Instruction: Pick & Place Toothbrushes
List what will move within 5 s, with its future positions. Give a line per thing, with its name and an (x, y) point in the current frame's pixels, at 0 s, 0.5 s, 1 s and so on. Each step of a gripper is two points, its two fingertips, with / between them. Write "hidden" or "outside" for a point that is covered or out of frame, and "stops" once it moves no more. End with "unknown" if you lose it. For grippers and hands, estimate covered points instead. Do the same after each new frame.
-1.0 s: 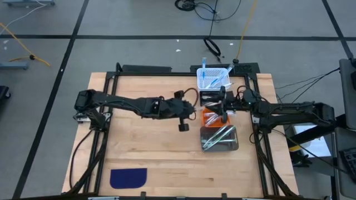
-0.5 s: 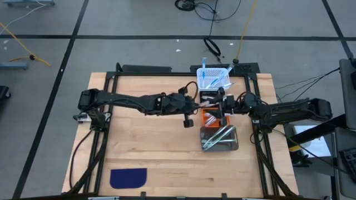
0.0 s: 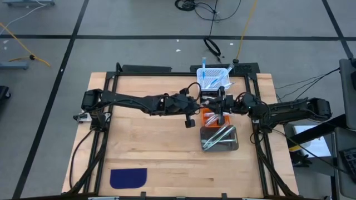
wrapped orange toothbrush: (206, 102) (209, 100) (211, 99) (212, 98) (212, 98) (212, 98) (215, 100) stops
robot's left gripper: (201, 106)/(202, 107) (196, 102)/(197, 104) (195, 104)/(196, 106) (197, 104)/(197, 106) (197, 104)/(197, 106) (197, 104)/(197, 107) (197, 104)/(197, 107) (196, 104)/(197, 107) (188, 102)/(188, 104) (168, 100)/(169, 102) (152, 106)/(153, 108)
robot's right gripper: (203, 103)/(203, 103) (206, 98)/(206, 97) (215, 91)/(216, 91) (217, 92)/(217, 91) (214, 93)/(215, 92) (213, 93)/(214, 92) (213, 93)/(217, 88) (213, 98)/(215, 93) (216, 104)/(217, 99) (221, 105)/(222, 101) (224, 107)/(225, 103)

